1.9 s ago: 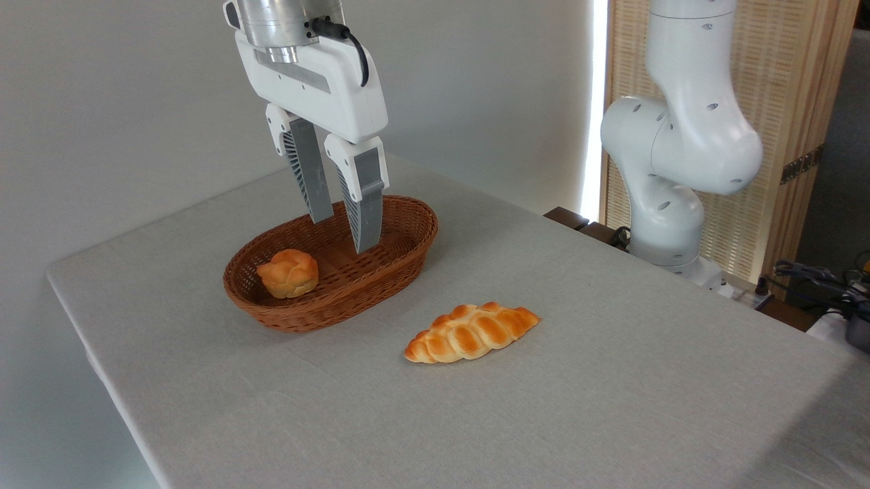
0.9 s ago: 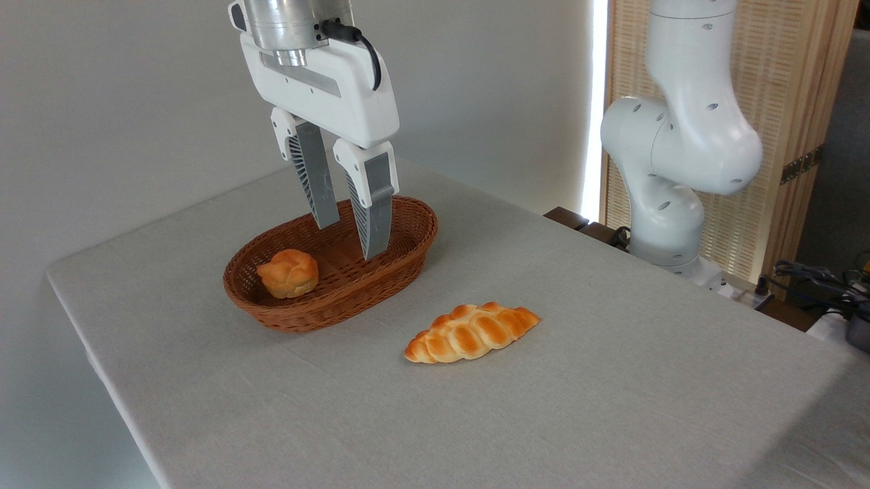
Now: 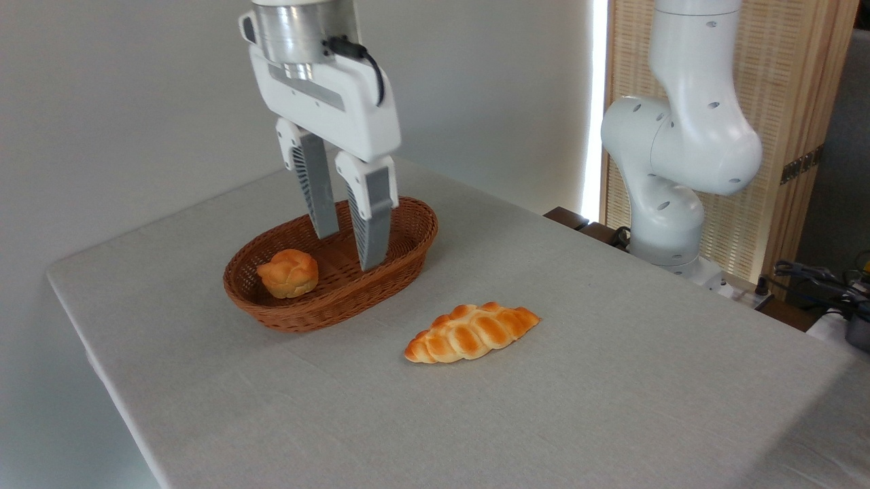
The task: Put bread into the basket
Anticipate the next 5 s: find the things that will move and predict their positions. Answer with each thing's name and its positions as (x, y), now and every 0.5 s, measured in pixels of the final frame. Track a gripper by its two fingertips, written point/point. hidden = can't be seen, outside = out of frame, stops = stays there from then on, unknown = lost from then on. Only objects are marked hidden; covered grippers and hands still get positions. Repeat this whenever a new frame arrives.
long braided bread: (472, 333) (472, 333) (472, 333) (472, 333) (472, 333) (472, 333) (472, 334) (472, 334) (472, 334) (466, 328) (435, 288)
white gripper with gray fingers: (328, 235)/(372, 268) (391, 254)/(436, 286) (442, 277)/(479, 312) (456, 293)/(488, 330) (455, 293)/(486, 331) (454, 297)/(484, 335) (453, 306)/(483, 342) (454, 312)/(481, 344) (455, 316)/(478, 342) (449, 310)/(471, 334) (419, 268)/(439, 289)

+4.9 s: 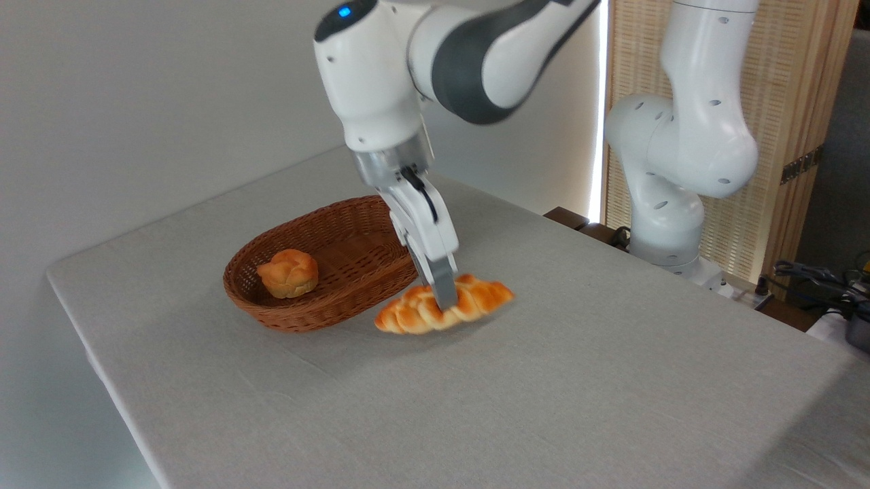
long braided bread: (444, 306) (395, 217) (361, 207) (357, 222) (357, 232) stops
white gripper with gray fingers: (428, 285)/(449, 307) (383, 199)/(400, 216) (350, 190)/(365, 205) (344, 203)/(364, 222) (342, 208)/(364, 226) (332, 206)/(356, 226) (303, 195)/(331, 222) (317, 198)/(350, 228) (331, 201)/(369, 233) (338, 202)/(378, 234) (337, 200)/(378, 232)

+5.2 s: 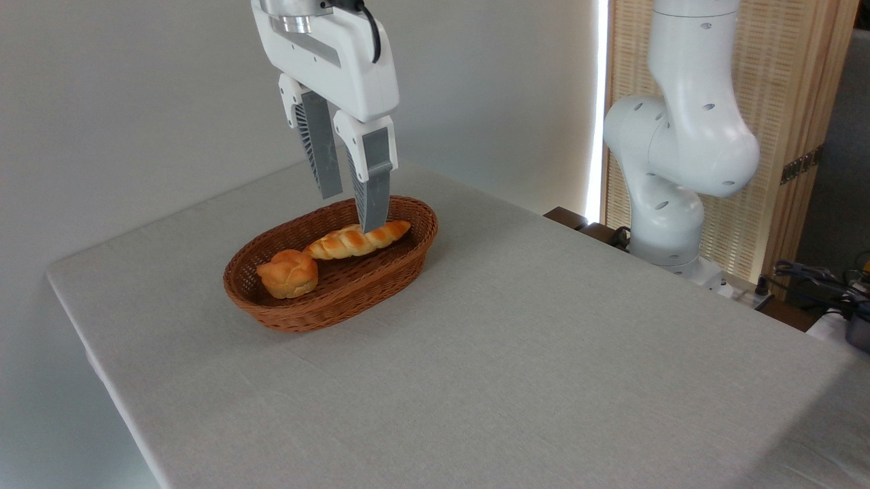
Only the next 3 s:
white gripper with gray fingers: (332, 196)/(374, 230) (317, 198)/(355, 232) (322, 205)/(364, 239) (324, 208)/(367, 242) (326, 211)/(370, 245) (329, 215)/(373, 249) (332, 219)/(377, 251)

